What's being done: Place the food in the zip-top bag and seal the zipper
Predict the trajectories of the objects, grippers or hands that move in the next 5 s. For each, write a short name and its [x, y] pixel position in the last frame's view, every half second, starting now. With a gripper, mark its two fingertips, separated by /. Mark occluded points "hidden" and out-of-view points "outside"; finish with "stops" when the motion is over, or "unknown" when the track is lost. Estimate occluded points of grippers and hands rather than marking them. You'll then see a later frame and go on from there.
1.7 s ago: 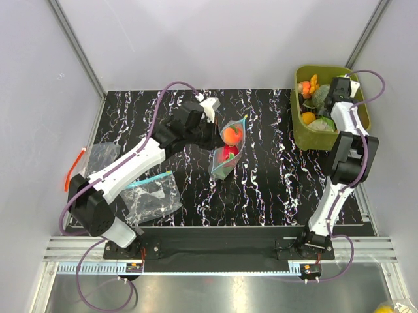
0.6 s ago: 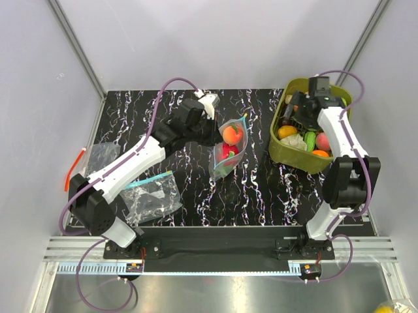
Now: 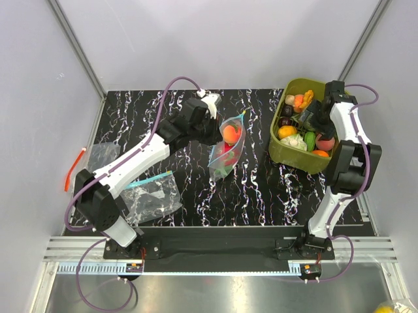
clear zip-top bag with blue zipper: [227, 147] [226, 148] [225, 149] [223, 150] [219, 154] [218, 157] [218, 159] [216, 160] [214, 157] stops
pink peach: [325, 142] [325, 142] [325, 140] [321, 134] [301, 119] [262, 118] [234, 134] [229, 149] [222, 160] stops
orange peach with green leaf: [232, 134] [231, 135] [230, 135] [230, 136] [231, 149] [233, 156] [233, 156] [233, 155] [228, 148] stops
red bell pepper: [227, 153] [227, 154] [226, 154] [225, 154] [217, 160] [215, 163] [218, 163] [219, 163] [213, 165] stops
robot's left gripper: [222, 138]/[222, 138] [218, 139]/[218, 139] [214, 145]/[214, 145] [212, 144]/[212, 144] [217, 138]/[217, 138] [223, 139]/[223, 139] [217, 138]/[217, 138] [218, 140]/[218, 140] [213, 138]/[213, 138] [207, 141]/[207, 141] [207, 141]/[207, 141]
robot's right gripper: [302, 127]/[319, 139] [315, 122]/[334, 133] [316, 137]/[335, 144] [316, 130]/[331, 136] [310, 106]/[326, 114] [259, 112]/[271, 116] [226, 136]/[237, 139] [227, 146]/[238, 150] [226, 135]/[242, 140] [283, 104]/[297, 113] [295, 90]/[304, 104]

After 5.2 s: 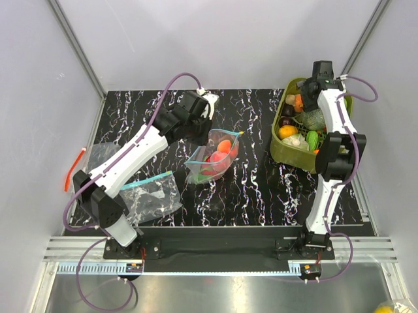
dark red plum: [286, 122] [286, 122] [286, 122] [286, 122] [286, 122] [286, 122] [285, 121] [285, 115] [287, 106] [274, 106] [230, 124]
robot's right gripper: [298, 90]/[303, 106] [295, 88]/[295, 104] [292, 90]/[292, 103] [290, 105]/[290, 111] [295, 97]/[299, 108] [290, 107]/[298, 118] [284, 112]/[292, 123] [282, 119]/[288, 125] [285, 109]/[291, 116] [276, 96]/[285, 100] [227, 119]/[236, 120]

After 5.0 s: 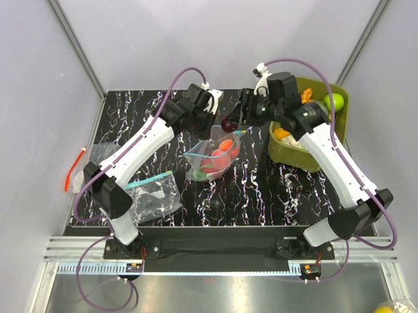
clear zip-top bag with blue zipper: [213, 154] [213, 156] [212, 157] [211, 158] [206, 158] stops
pink peach: [220, 159] [220, 161] [219, 163] [218, 164] [216, 162] stops
dark red plum: [229, 125] [218, 146] [220, 148] [221, 151] [218, 146] [214, 141] [209, 142] [206, 145] stops
orange peach with green leaf: [229, 148] [229, 150] [229, 151] [228, 151] [225, 149] [223, 146] stops
robot's left gripper: [209, 137]/[209, 137] [209, 140]/[209, 140] [207, 139]/[207, 139] [204, 141]/[204, 141] [193, 147]/[193, 147] [193, 140]/[193, 140] [194, 141]/[194, 141] [193, 140]/[196, 141] [199, 121]/[206, 125] [205, 136]/[211, 141] [211, 137]/[211, 137]
robot's right gripper: [227, 119]/[236, 120] [216, 141]/[225, 142] [218, 135]/[234, 137] [239, 134]/[247, 135] [231, 140]/[242, 138] [227, 136]/[233, 132] [225, 133]/[228, 129] [220, 140]/[220, 140] [219, 138]/[219, 138] [219, 137]/[219, 137] [219, 140]/[222, 135]

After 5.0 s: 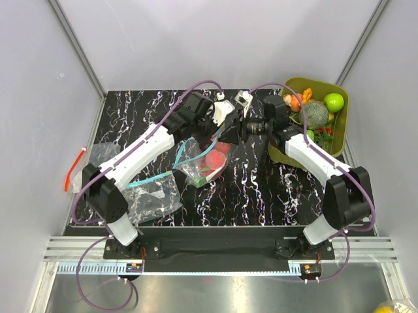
clear zip-top bag with blue zipper: [204, 157] [201, 170] [201, 173] [201, 174] [201, 174] [204, 185] [205, 187] [206, 187] [206, 187] [207, 187] [210, 186]
pink peach: [215, 160] [205, 175] [195, 182] [194, 184] [188, 179] [191, 190] [193, 190] [192, 189] [192, 189] [193, 188] [195, 187]
dark red plum: [206, 145] [201, 158] [203, 167] [203, 169] [202, 171] hidden hidden hidden hidden hidden hidden
orange peach with green leaf: [222, 145] [217, 155] [220, 165] [220, 166] [220, 170] [224, 186] [225, 185] [225, 185] [225, 185] [226, 185] [228, 183]
red bell pepper: [210, 168] [211, 175] [217, 180] [217, 181] [215, 184] [219, 196] [221, 197] [221, 197] stops
robot's left gripper: [211, 138]/[211, 138] [205, 143]/[205, 143] [209, 146]/[209, 146] [211, 149]/[211, 149] [211, 149]/[211, 149] [203, 142]/[208, 151] [211, 155]/[213, 163] [215, 166]/[215, 172] [218, 164]/[218, 173] [220, 167]/[220, 173] [219, 165]/[219, 166]
robot's right gripper: [218, 139]/[221, 135] [228, 147]/[232, 137] [223, 163]/[226, 149] [218, 162]/[222, 150] [215, 157]/[215, 157] [219, 174]/[219, 174] [219, 171]/[219, 171] [218, 171]/[218, 171] [217, 171]/[217, 171] [217, 169]/[217, 169] [218, 168]/[219, 167]

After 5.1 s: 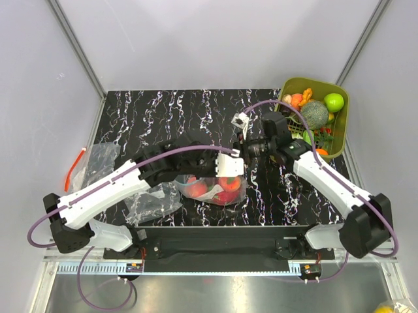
clear zip-top bag with blue zipper: [210, 186] [210, 186] [204, 185] [201, 186] [203, 185] [206, 179] [210, 175] [215, 173] [202, 179] stops
pink peach: [196, 186] [196, 186] [193, 191] [194, 196] [193, 195] [191, 184] [195, 179] [201, 180] [191, 188] [190, 188] [189, 184]
dark red plum: hidden hidden [197, 179] [198, 181] [202, 181] [205, 175] [210, 171] [216, 171] [204, 176] [204, 176] [203, 173]
orange peach with green leaf: [229, 182] [230, 182] [226, 177] [224, 174] [227, 176] [228, 177] [232, 173] [237, 169] [225, 171] [225, 172] [224, 168]
red bell pepper: [225, 195] [223, 194] [218, 192] [217, 191] [218, 193] [219, 193] [224, 189] [230, 186] [217, 188] stops
flat clear bag with blue zipper: [151, 198] [151, 198] [151, 198] [151, 198] [151, 198] [151, 198] [151, 198] [151, 198] [148, 198] [141, 198] [141, 198]
robot's left gripper: [220, 164]/[220, 165] [221, 165]/[221, 166] [219, 157]/[219, 158] [223, 159]/[223, 159] [224, 158]/[224, 158] [222, 152]/[222, 152] [220, 147]/[220, 148] [217, 149]/[217, 149] [207, 161]/[208, 161] [209, 156]/[209, 156] [212, 152]/[212, 152]
robot's right gripper: [220, 169]/[222, 163] [227, 169]/[228, 161] [226, 170]/[227, 163] [222, 167]/[223, 158] [222, 161]/[224, 152] [221, 156]/[221, 156] [222, 152]/[222, 152] [229, 144]/[229, 144] [247, 123]/[248, 123] [229, 154]/[231, 138] [221, 157]/[221, 142]

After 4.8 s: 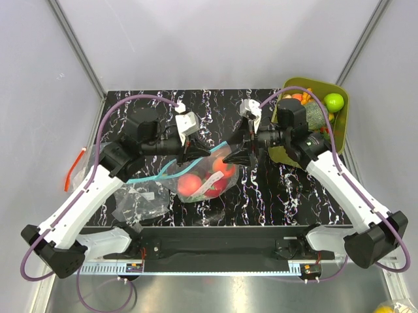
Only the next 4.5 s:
clear zip-top bag with blue zipper: [201, 175] [203, 177] [205, 173] [226, 161] [226, 152] [232, 145] [250, 160] [255, 149] [248, 138] [246, 136]
pink peach: [189, 185] [189, 183] [192, 178] [211, 167] [212, 158] [220, 150] [234, 153] [240, 135] [236, 128] [234, 128]
dark red plum: [202, 173] [204, 173] [208, 170] [226, 161] [227, 154] [236, 148] [250, 161] hidden hidden hidden
orange peach with green leaf: [223, 167] [226, 171] [231, 169] [244, 157] [243, 149] [252, 142] [268, 171] [267, 159] [260, 147] [259, 145]
red bell pepper: [215, 186] [216, 188] [217, 185] [231, 176] [230, 166] [239, 158] [248, 179] [251, 159] [249, 152] [249, 151]
robot's left gripper: [211, 151]/[211, 152] [213, 152]/[213, 152] [213, 153]/[213, 153] [205, 152]/[205, 152] [194, 151]/[194, 151] [201, 144]/[201, 144] [219, 129]/[219, 129] [229, 117]/[239, 125] [183, 101]/[206, 104] [134, 160]/[156, 155]
robot's right gripper: [223, 160]/[224, 143] [217, 150]/[217, 149] [223, 149]/[223, 149] [249, 127]/[249, 127] [253, 120]/[253, 120] [258, 115]/[258, 115] [280, 136]/[280, 136] [282, 143]/[302, 144] [306, 98]/[330, 108] [294, 131]/[314, 142]

